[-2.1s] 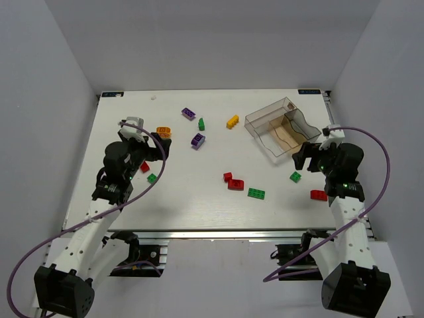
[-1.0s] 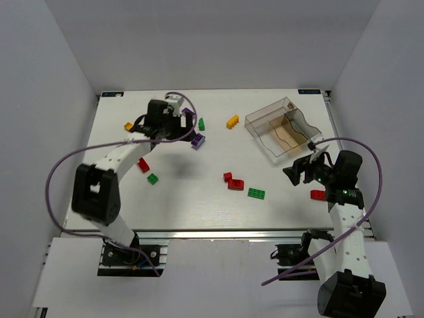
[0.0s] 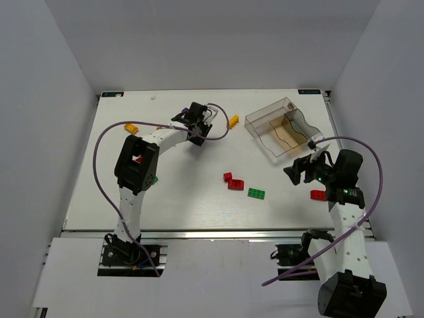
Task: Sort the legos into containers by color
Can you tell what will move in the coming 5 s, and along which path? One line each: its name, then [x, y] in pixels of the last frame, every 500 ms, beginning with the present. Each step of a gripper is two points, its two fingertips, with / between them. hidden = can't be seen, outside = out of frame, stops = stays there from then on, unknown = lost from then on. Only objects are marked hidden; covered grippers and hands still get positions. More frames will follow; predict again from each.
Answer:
chunky purple lego brick: hidden [245, 102] [262, 108] [262, 108] [269, 119] stops
robot's left gripper: [195, 139]/[202, 143] [246, 100]/[251, 104] [261, 109]/[265, 114] [257, 109]/[263, 113] [257, 110]/[263, 115] [220, 113]/[232, 117] [176, 132]/[198, 137] [178, 141]/[199, 147] [177, 127]/[185, 126] [180, 119]/[195, 109] [184, 121]/[197, 110]
robot's right gripper: [284, 168]/[299, 159] [294, 163]/[294, 163] [294, 162]/[294, 162] [294, 162]/[294, 162] [293, 163]/[295, 162] [300, 161]/[312, 155] [312, 182]/[329, 170] [322, 199]/[333, 184] [305, 148]/[305, 148] [293, 144]/[310, 141] [294, 144]/[311, 140]

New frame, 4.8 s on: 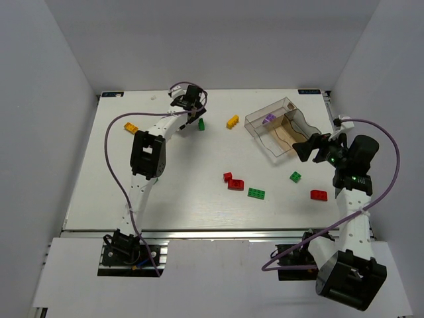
narrow purple lego brick: hidden hidden hidden [222, 101] [247, 105] [258, 103] [258, 109] [257, 118] [256, 122] stops
robot's left gripper: [183, 124]/[198, 114] [185, 118]/[195, 110] [187, 118]/[193, 113] [205, 114]/[211, 114] [247, 104]/[251, 106] [258, 109]/[263, 112] [252, 109]/[258, 111] [252, 112]/[257, 115] [252, 113]/[259, 116] [233, 109]/[243, 111] [187, 141]/[206, 148]
robot's right gripper: [294, 144]/[311, 140] [294, 144]/[312, 139] [295, 143]/[312, 139] [299, 142]/[309, 139] [305, 142]/[305, 142] [306, 142]/[306, 142] [307, 142]/[307, 142] [307, 142]/[307, 142] [306, 143]/[308, 142] [300, 159]/[305, 157] [292, 181]/[304, 171]

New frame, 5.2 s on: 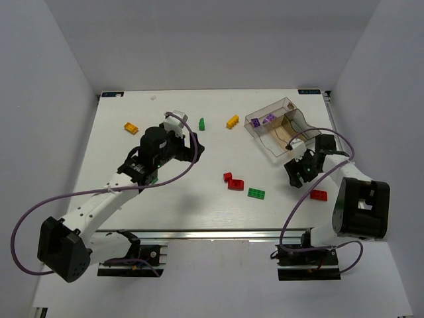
robot's left gripper: [185, 140]/[204, 147] [183, 139]/[202, 146] [185, 140]/[204, 148] [192, 142]/[209, 151] [213, 153]/[224, 165] [236, 180]/[244, 182] [264, 181]/[284, 173] [254, 195]/[269, 183] [250, 198]/[262, 185] [251, 198]/[259, 189] [238, 205]/[248, 196]
robot's right gripper: [291, 184]/[303, 174] [293, 176]/[298, 172] [291, 153]/[296, 148] [304, 128]/[311, 125] [303, 124]/[312, 121] [305, 130]/[305, 130] [306, 134]/[307, 134] [313, 135]/[314, 135] [318, 137]/[319, 137] [323, 137]/[324, 137] [326, 136]/[327, 136]

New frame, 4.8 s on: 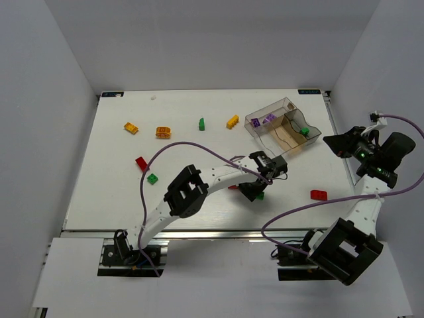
flat rectangular green lego: [256, 194] [243, 204] [253, 187] [279, 135] [287, 121] [289, 123] [289, 125] [289, 122] [289, 119] [289, 118] [295, 112]
robot's left gripper: [249, 200]/[257, 191] [232, 207]/[241, 200] [241, 194]/[249, 192] [274, 128]/[281, 129] [282, 118]/[287, 118] [286, 116]/[289, 116] [286, 123]/[290, 123] [289, 113]/[293, 112] [287, 122]/[291, 120] [287, 120]/[292, 119] [270, 121]/[285, 116]
robot's right gripper: [325, 136]/[326, 136] [327, 137]/[327, 137] [328, 136]/[328, 136] [332, 140]/[332, 140] [341, 141]/[341, 141] [341, 144]/[341, 144] [313, 146]/[323, 142] [286, 138]/[300, 131] [283, 129]/[293, 125] [285, 128]/[288, 127] [292, 124]/[295, 123]

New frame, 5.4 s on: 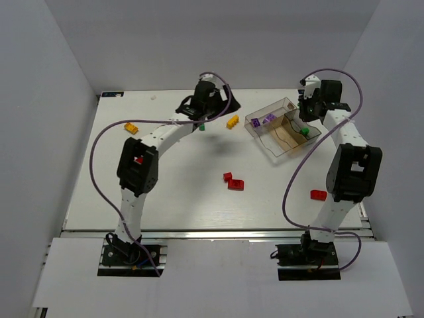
flat rectangular green lego: [300, 107] hidden [296, 125] stops
narrow green lego piece: [201, 124] [201, 124] [201, 124] [201, 124] [201, 124] [241, 113] [269, 117] [274, 135] [275, 150] stops
robot's left gripper: [223, 112]/[240, 106] [194, 121]/[214, 118] [184, 126]/[202, 124] [192, 126]/[206, 125] [199, 127]/[203, 127] [232, 118]/[237, 118] [282, 119]/[284, 118] [277, 137]/[280, 139] [275, 155]/[275, 157] [274, 154]/[273, 156] [274, 151]/[273, 153]
robot's right gripper: [300, 116]/[303, 115] [298, 125]/[304, 122] [302, 127]/[304, 126] [294, 123]/[304, 119] [294, 126]/[303, 124] [313, 124]/[313, 124] [330, 125]/[330, 125] [299, 129]/[307, 130] [283, 142]/[287, 135] [274, 148]/[276, 141] [272, 146]/[273, 144]

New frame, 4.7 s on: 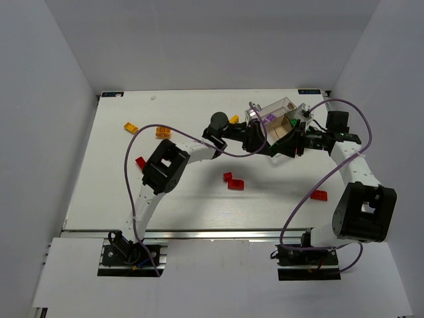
narrow green lego piece: [274, 150] [274, 148] [279, 142] [300, 128] hidden hidden [309, 134] hidden hidden hidden hidden
small square green lego: hidden hidden hidden hidden [152, 179] [152, 179] [152, 179] [153, 179] [159, 176] [198, 151] [229, 153]
robot's left gripper: [274, 152]/[272, 154] [274, 149]/[273, 152] [266, 146]/[266, 151] [218, 125]/[235, 126] [163, 157]/[183, 151] [148, 167]/[169, 159] [148, 174]/[159, 169] [145, 183]/[160, 175] [151, 181]/[157, 176] [201, 148]/[205, 147] [236, 152]/[237, 151]
robot's right gripper: [272, 148]/[273, 144] [272, 146]/[273, 144] [278, 139]/[279, 137] [309, 116]/[312, 116] [314, 118]/[318, 119] [304, 124]/[315, 123] [297, 122]/[297, 122] [286, 133]/[296, 129] [288, 134]/[297, 130] [279, 143]/[284, 138] [258, 160]/[264, 147]

